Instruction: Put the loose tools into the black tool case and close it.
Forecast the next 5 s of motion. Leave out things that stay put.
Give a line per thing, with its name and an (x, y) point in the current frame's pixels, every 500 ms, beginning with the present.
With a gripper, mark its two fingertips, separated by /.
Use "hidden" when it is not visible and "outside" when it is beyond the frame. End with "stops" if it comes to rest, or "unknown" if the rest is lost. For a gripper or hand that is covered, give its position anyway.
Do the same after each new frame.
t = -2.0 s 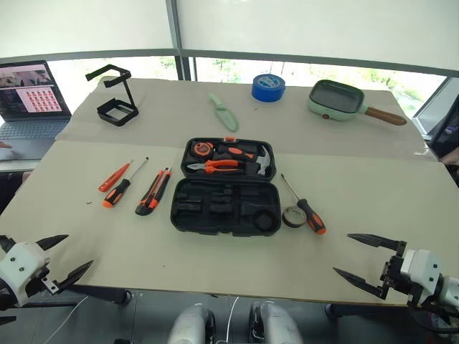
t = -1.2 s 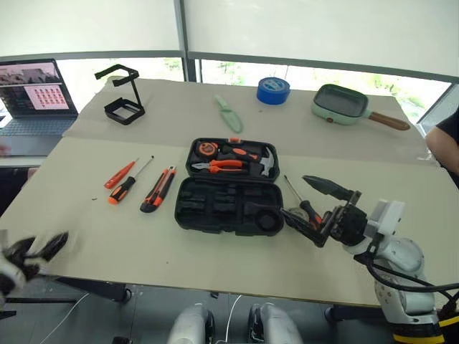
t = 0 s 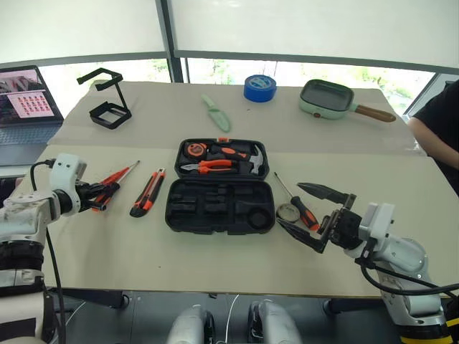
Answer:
black and orange screwdriver: (115, 188) (122, 188) (122, 188) (119, 187) (120, 187) (122, 186) (157, 187) (193, 188) (220, 188) (226, 186) (229, 185)
black and orange screwdriver: (298, 204) (298, 204) (298, 204) (298, 204) (300, 204) (301, 204) (303, 205) (306, 205) (309, 205) stops
orange voltage tester pen: (113, 178) (113, 179) (113, 179) (113, 179) (115, 178) (115, 178) (116, 177) (117, 176) (119, 173) stops
orange and black utility knife: (148, 193) (148, 193) (148, 193) (148, 193) (150, 193) (150, 193) (152, 192) (154, 191) (158, 188) stops
black electrical tape roll: (288, 214) (288, 214) (288, 214) (288, 214) (290, 215) (290, 215) (293, 216) (295, 216) (299, 216) stops
black tool case: (221, 188) (221, 188) (221, 188) (221, 188) (222, 188) (222, 188) (225, 187) (228, 187) (231, 186) stops
left gripper: (109, 184)/(120, 185) (117, 188)/(122, 189) (123, 188)/(130, 191) (119, 186)/(125, 189) (119, 184)/(132, 188) (117, 192)/(131, 195) (151, 189)/(159, 194) (185, 187)/(187, 193) (211, 184)/(210, 191) (217, 182)/(216, 189) (225, 181)/(225, 188)
right gripper: (296, 183)/(276, 219) (295, 188)/(277, 223) (297, 189)/(280, 225) (297, 188)/(279, 224) (297, 188)/(280, 224) (296, 188)/(279, 224) (303, 187)/(285, 223) (309, 186)/(290, 222) (310, 187)/(292, 223) (309, 188)/(289, 224) (307, 192)/(287, 228)

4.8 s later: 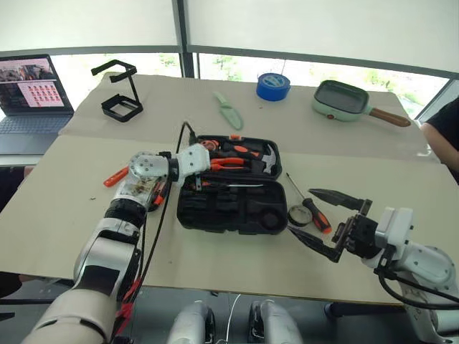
black and orange screwdriver: (227, 185) (231, 186) (227, 187) (221, 188) (224, 188) (224, 188) (219, 188) stops
black and orange screwdriver: (311, 205) (312, 206) (309, 205) (303, 203) (308, 204) (307, 203) (313, 178) (261, 182) (228, 195) (237, 192) (237, 194)
orange and black utility knife: (159, 188) (162, 188) (159, 190) (153, 192) (157, 191) (157, 191) (151, 193) stops
left gripper: (222, 181)/(222, 188) (229, 181)/(229, 187) (207, 181)/(212, 202) (174, 196)/(179, 231) (175, 204)/(184, 240) (187, 197)/(191, 234) (186, 192)/(192, 229) (166, 198)/(180, 230) (155, 204)/(173, 235) (157, 203)/(175, 233) (160, 201)/(177, 231)
right gripper: (308, 190)/(287, 226) (307, 194)/(286, 230) (344, 223)/(319, 250) (384, 261)/(354, 277) (350, 211)/(326, 230) (330, 210)/(316, 221) (331, 186)/(321, 194) (282, 181)/(276, 192) (248, 188)/(247, 201) (255, 186)/(253, 199) (255, 181)/(256, 207)

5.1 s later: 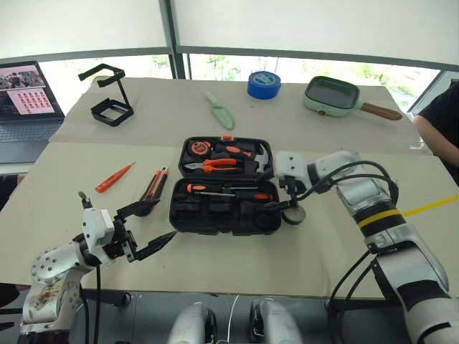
orange voltage tester pen: (113, 178) (111, 179) (109, 181) (112, 180) (118, 176) (113, 177) (133, 183) (167, 192) (198, 198) (205, 197) (208, 198)
left gripper: (161, 200)/(177, 231) (161, 202)/(179, 232) (158, 200)/(176, 229) (66, 222)/(98, 232) (42, 195)/(76, 196) (104, 178)/(121, 178) (139, 180)/(148, 183) (172, 187)/(175, 194) (202, 192)/(199, 204) (208, 192)/(206, 203) (211, 187)/(208, 208)
right gripper: (255, 180)/(257, 209) (236, 186)/(235, 196) (230, 191)/(230, 196) (265, 192)/(258, 212) (284, 183)/(269, 214) (282, 172)/(264, 209) (285, 172)/(267, 210) (293, 177)/(276, 214) (300, 182)/(283, 219) (298, 183)/(280, 219) (295, 184)/(276, 219)

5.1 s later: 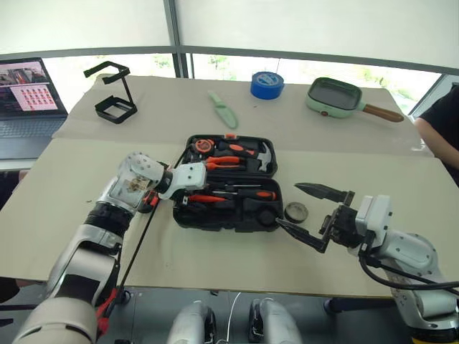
left gripper: (212, 186)/(208, 209) (209, 192)/(206, 204) (207, 189)/(205, 193) (205, 190)/(203, 193) (204, 190)/(202, 193) (205, 191)/(203, 195) (207, 193)/(205, 196) (211, 192)/(209, 196) (209, 194)/(207, 198) (200, 194)/(199, 205) (140, 176)/(153, 191)

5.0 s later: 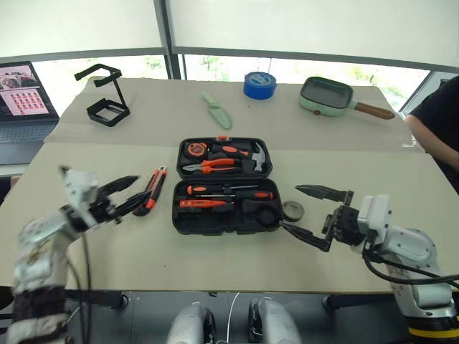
orange and black utility knife: (150, 192) (158, 189) (153, 192) (153, 192) (168, 168) (191, 188) (214, 209) (224, 220) stops
black electrical tape roll: (292, 211) (299, 214) (293, 213) (295, 214) (298, 214) stops
left gripper: (140, 176)/(153, 191) (36, 231)/(70, 234) (146, 197)/(156, 188) (153, 188)/(166, 191) (166, 163)/(174, 178) (188, 183)/(193, 199) (211, 202)/(212, 220) (225, 199)/(224, 215) (233, 200)/(232, 204) (236, 216)/(235, 219) (229, 209)/(228, 218)
right gripper: (295, 187)/(279, 221) (306, 201)/(292, 237) (295, 186)/(281, 222) (288, 178)/(273, 214) (306, 176)/(290, 214) (307, 185)/(293, 223) (309, 194)/(296, 232) (307, 198)/(294, 235) (305, 198)/(291, 234) (305, 200)/(290, 235) (319, 211)/(303, 243)

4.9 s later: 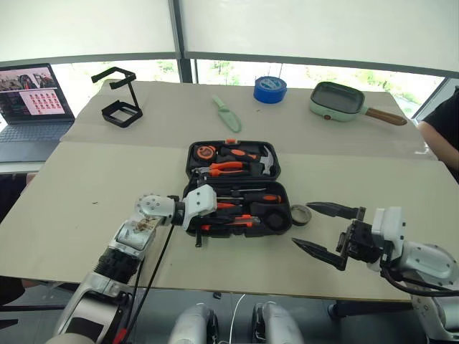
black electrical tape roll: (301, 215) (298, 215) (298, 214) (295, 213) (293, 213) (295, 215) (296, 215) (304, 209) (283, 213) (275, 218) (274, 220)
left gripper: (236, 217)/(235, 221) (199, 174)/(204, 209) (175, 195)/(183, 228) (196, 201)/(202, 236) (204, 206)/(211, 243) (205, 205)/(212, 242) (206, 205)/(213, 242) (206, 206)/(213, 243) (208, 209)/(214, 246) (208, 209)/(214, 245) (157, 187)/(170, 203)
right gripper: (306, 204)/(291, 238) (372, 236)/(349, 261) (334, 203)/(323, 235) (312, 210)/(309, 231) (301, 216)/(301, 226) (298, 214)/(299, 228) (296, 217)/(295, 226) (304, 212)/(301, 219) (282, 216)/(279, 225) (273, 213)/(270, 231) (292, 189)/(289, 201)

